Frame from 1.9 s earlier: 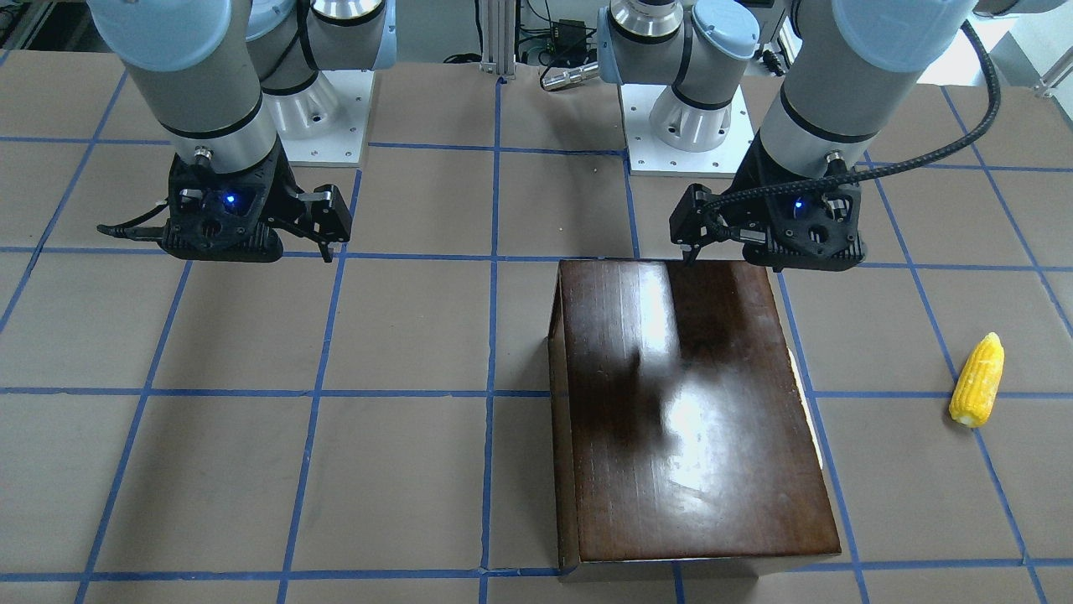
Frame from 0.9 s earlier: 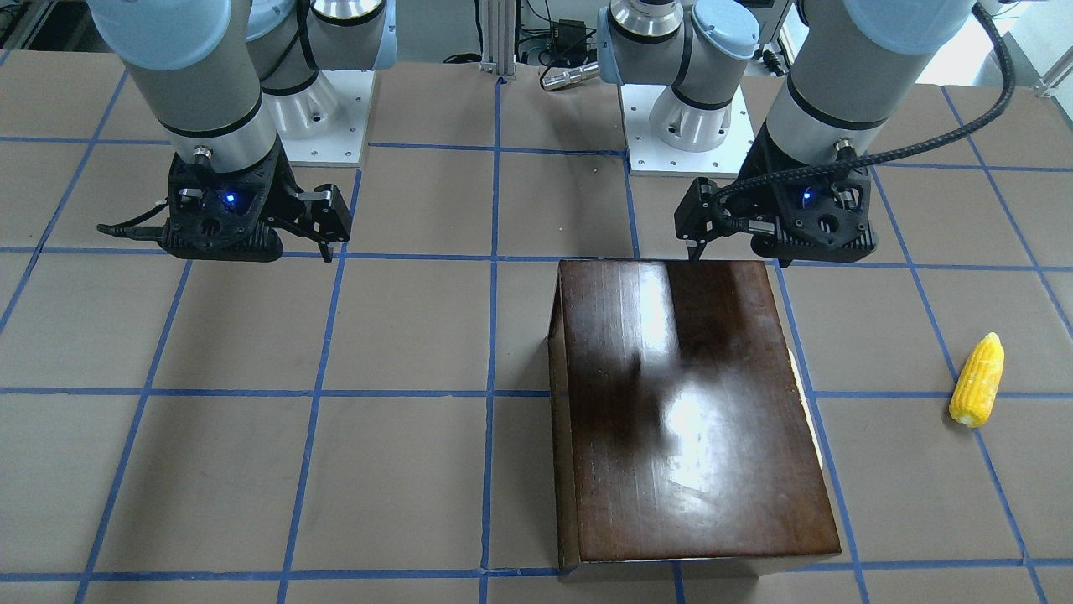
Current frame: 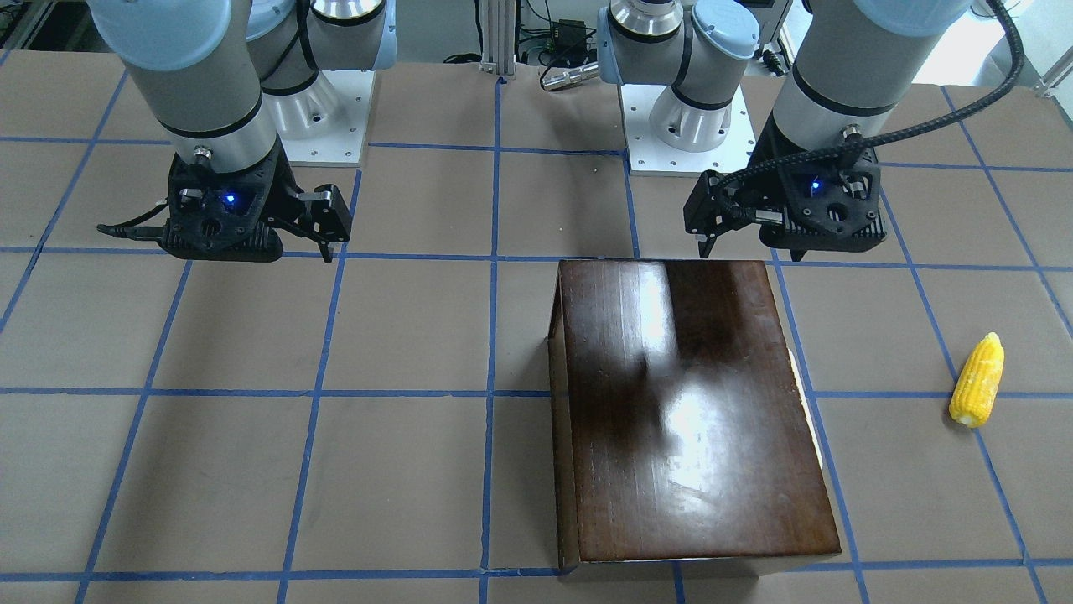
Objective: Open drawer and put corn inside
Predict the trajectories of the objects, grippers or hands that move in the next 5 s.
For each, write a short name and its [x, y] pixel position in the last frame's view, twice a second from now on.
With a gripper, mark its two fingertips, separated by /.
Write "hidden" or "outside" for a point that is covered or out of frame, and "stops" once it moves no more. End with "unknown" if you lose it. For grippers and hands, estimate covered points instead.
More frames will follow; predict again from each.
robot's left gripper: [787, 257]/[704, 253] [817, 261]/[734, 262] [907, 281]/[830, 282] [950, 310]/[882, 303] [925, 357]/[866, 343] [902, 396]/[849, 384] [875, 411]/[826, 400] [853, 419]/[807, 407] [837, 418]/[793, 406] [829, 417]/[786, 405] [826, 418]/[783, 406]

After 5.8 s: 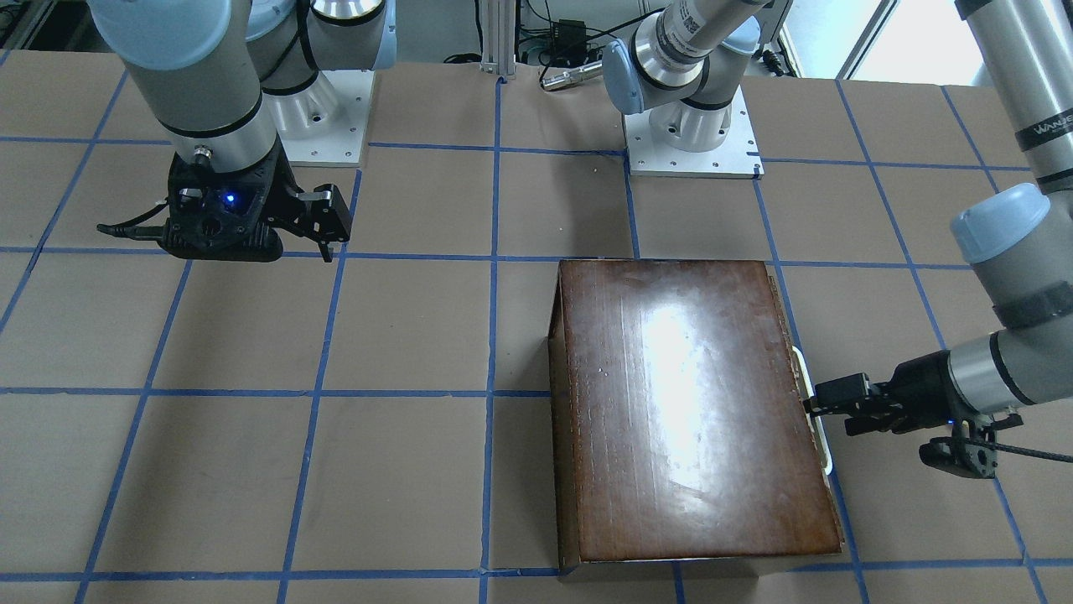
wooden drawer with white handle: [709, 413] [714, 413] [718, 413] [723, 413] [733, 413] [743, 413] [762, 413] [781, 413] [795, 413] [807, 413] [816, 413]
robot's left gripper: [842, 428]/[797, 413] [845, 428]/[800, 413] [849, 428]/[804, 411] [856, 428]/[809, 410] [865, 427]/[818, 408] [880, 427]/[833, 407] [897, 429]/[849, 409] [915, 431]/[864, 409] [940, 427]/[889, 405] [957, 424]/[906, 399] [989, 408]/[936, 384]

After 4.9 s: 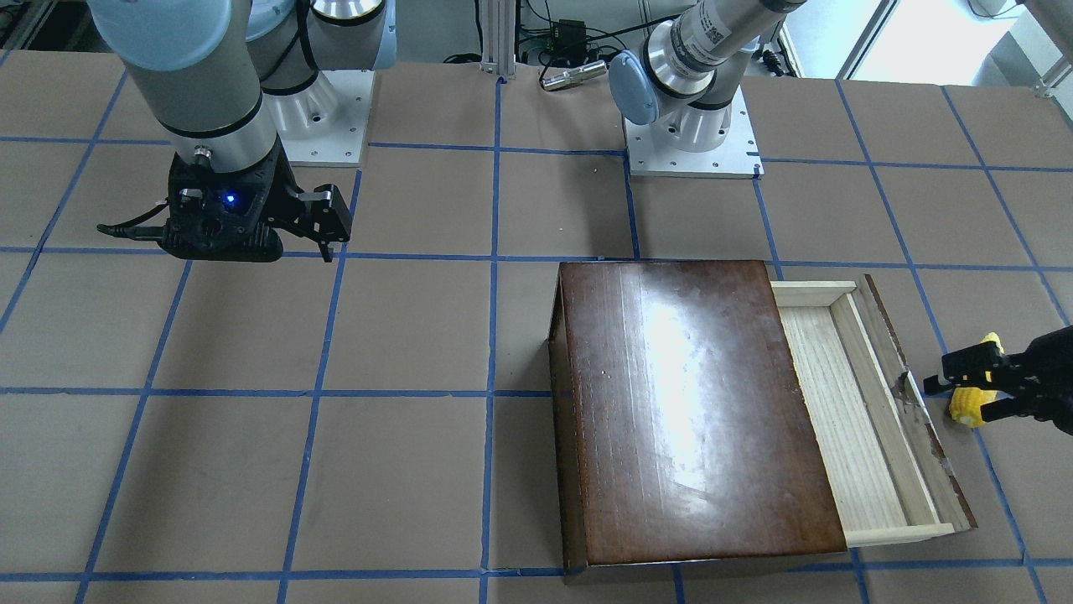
yellow corn cob: [977, 381] [977, 381] [977, 381] [977, 381] [977, 381] [977, 381] [977, 381] [976, 383] [978, 387] [1004, 402] [1024, 395]
robot's left gripper: [974, 416]/[921, 391] [1052, 378]/[994, 356] outside/[1025, 331] outside/[1023, 324] [1035, 370]/[984, 333] [1013, 374]/[961, 339] [1012, 384]/[958, 350] [1003, 387]/[953, 355] [986, 382]/[959, 365] [1012, 392]/[997, 382] outside/[1054, 379]

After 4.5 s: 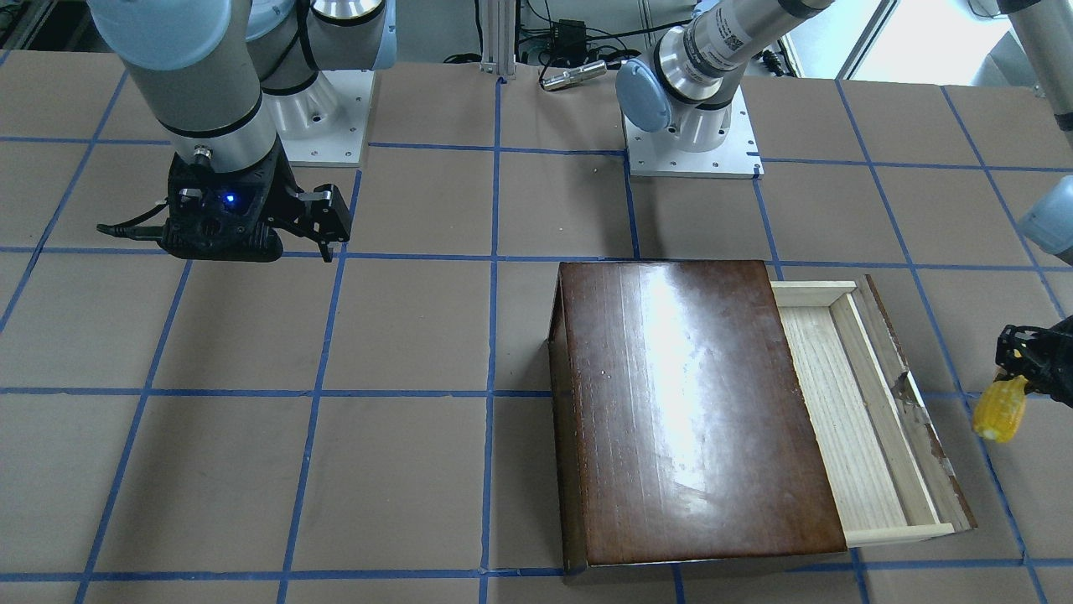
yellow corn cob: [1003, 403] [1023, 396] [1043, 389] [1019, 397] [967, 402] [909, 405] [853, 408] [845, 407] [838, 406] stops
robot's left gripper: [1008, 390]/[993, 380] [1071, 391]/[1053, 380] [1059, 383]/[1036, 375] [991, 391]/[968, 387] [903, 394]/[883, 392] [855, 388]/[838, 387] [848, 397]/[831, 396] [856, 401]/[823, 399] [886, 392]/[816, 386] [903, 367]/[826, 359] [843, 331]/[762, 329]

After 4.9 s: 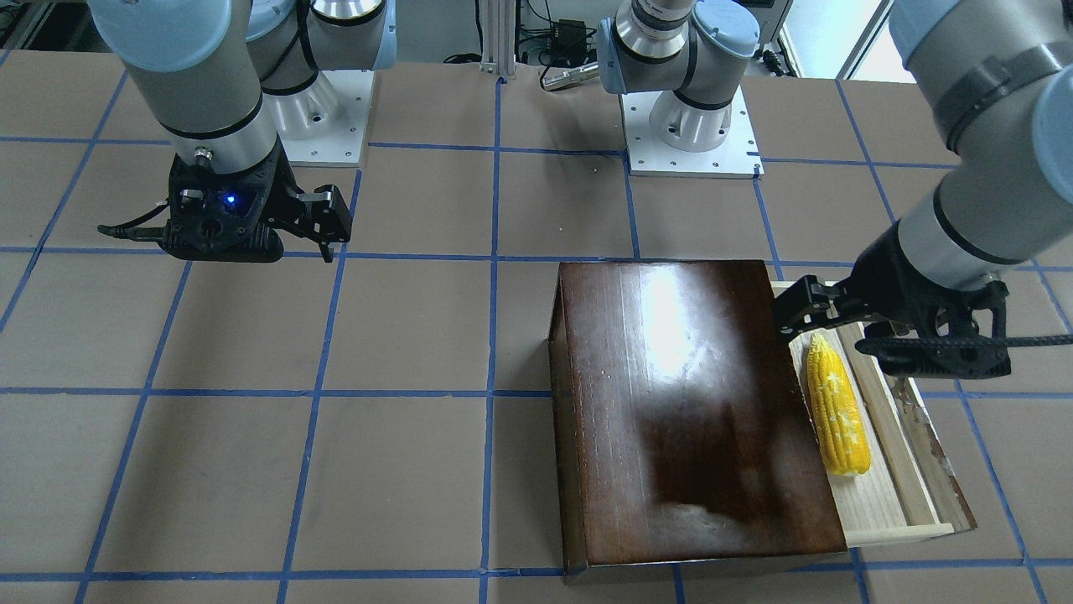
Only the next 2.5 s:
robot's left gripper: [863, 341]/[782, 339] [802, 308]/[721, 303] [769, 288]/[692, 282] [762, 283]/[685, 277] [763, 276]/[686, 269] [763, 275]/[686, 268]

